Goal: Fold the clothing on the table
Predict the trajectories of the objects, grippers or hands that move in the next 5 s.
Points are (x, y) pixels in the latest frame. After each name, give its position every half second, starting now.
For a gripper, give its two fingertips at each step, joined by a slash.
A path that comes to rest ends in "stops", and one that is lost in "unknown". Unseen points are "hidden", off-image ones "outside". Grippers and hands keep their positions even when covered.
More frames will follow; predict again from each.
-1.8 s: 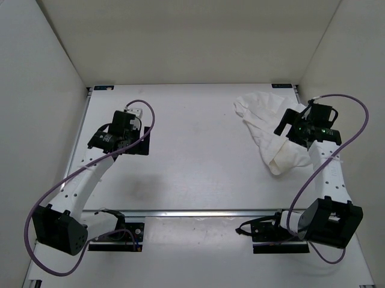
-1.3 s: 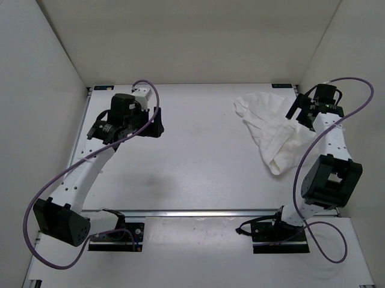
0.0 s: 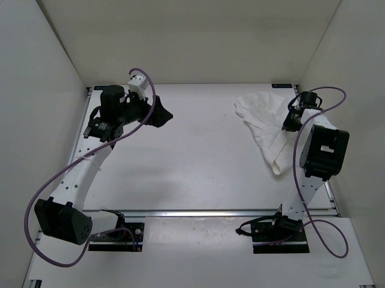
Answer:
white pleated skirt: (277, 129) (215, 125) (165, 123) (147, 122) (147, 122) (147, 122) (147, 122) (152, 124) (157, 126) (160, 128) (174, 130)
robot's left gripper: (156, 109)/(172, 115) (157, 120)/(173, 126) (148, 130)/(166, 134) (122, 141)/(140, 136) (118, 155)/(134, 145) (114, 162)/(130, 150) (112, 163)/(126, 150) (121, 170)/(133, 159) (129, 171)/(138, 161) (134, 167)/(135, 166) (146, 157)/(146, 157)
robot's right gripper: (284, 128)/(284, 128) (209, 104)/(209, 104) (212, 124)/(227, 125) (196, 137)/(210, 137) (181, 128)/(195, 128) (178, 140)/(191, 139) (183, 143)/(183, 143) (192, 144)/(192, 144) (195, 147)/(195, 147) (195, 148)/(195, 148) (211, 149)/(211, 149)

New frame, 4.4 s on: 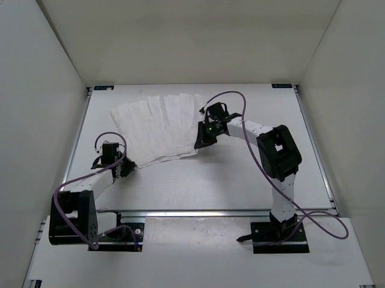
white pleated skirt: (159, 128) (172, 129) (195, 142) (207, 147) (204, 137) (205, 130) (205, 130) (205, 130) (205, 130) (208, 130) (208, 131)
robot's left gripper: (133, 168)/(136, 165) (143, 160)/(143, 160) (165, 161)/(165, 161) (163, 165)/(163, 165) (162, 123)/(165, 122) (154, 123)/(172, 120) (160, 114)/(160, 114) (161, 121)/(161, 121) (163, 126)/(163, 126) (170, 134)/(170, 134) (177, 145)/(177, 145)
robot's right gripper: (195, 147)/(195, 147) (206, 149)/(206, 149) (234, 165)/(234, 165) (237, 176)/(237, 176) (236, 124)/(236, 124) (231, 121)/(244, 125) (239, 144)/(253, 151) (232, 133)/(246, 139) (236, 138)/(239, 138) (239, 136)/(239, 136) (237, 122)/(237, 122)

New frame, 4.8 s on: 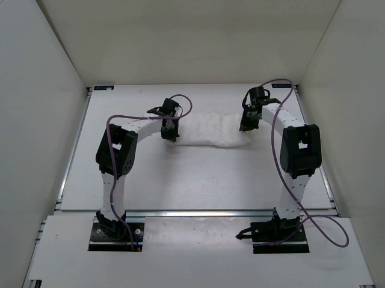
white pleated skirt: (211, 130) (204, 133) (197, 137) (195, 139) (192, 138) (192, 138) (192, 138) (191, 138) (190, 134) (189, 128) (190, 129)
robot's left gripper: (176, 140)/(176, 140) (182, 150)/(182, 150) (187, 149)/(187, 149) (183, 150)/(183, 150) (177, 149)/(177, 149) (170, 150)/(170, 150) (171, 151)/(171, 151) (173, 154)/(173, 154) (174, 154)/(174, 154) (175, 152)/(175, 152) (170, 149)/(170, 149)
robot's right gripper: (240, 129)/(240, 129) (221, 119)/(221, 119) (186, 120)/(186, 120) (182, 141)/(193, 142) (207, 119)/(219, 120) (195, 147)/(207, 141) (192, 150)/(205, 140) (189, 154)/(201, 143) (195, 146)/(195, 146) (194, 132)/(194, 131) (192, 137)/(192, 137)

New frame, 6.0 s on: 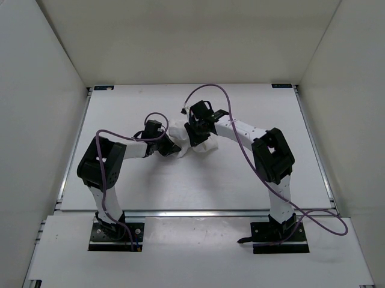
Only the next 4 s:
white pleated skirt: (191, 137) (192, 136) (191, 136) (185, 128) (184, 135) (180, 133) stops
robot's left gripper: (180, 149)/(180, 149) (179, 148)/(179, 148) (178, 148)/(178, 148) (178, 148)/(178, 148) (174, 149)/(174, 149) (159, 136)/(161, 134) (186, 137)/(186, 137) (172, 151)/(172, 151) (147, 125)/(163, 119)
robot's right gripper: (192, 145)/(193, 144) (189, 143)/(194, 141) (191, 136)/(191, 136) (178, 122)/(178, 122) (170, 139)/(185, 133) (191, 112)/(191, 112) (191, 139)/(191, 139) (197, 135)/(197, 135) (205, 102)/(222, 101)

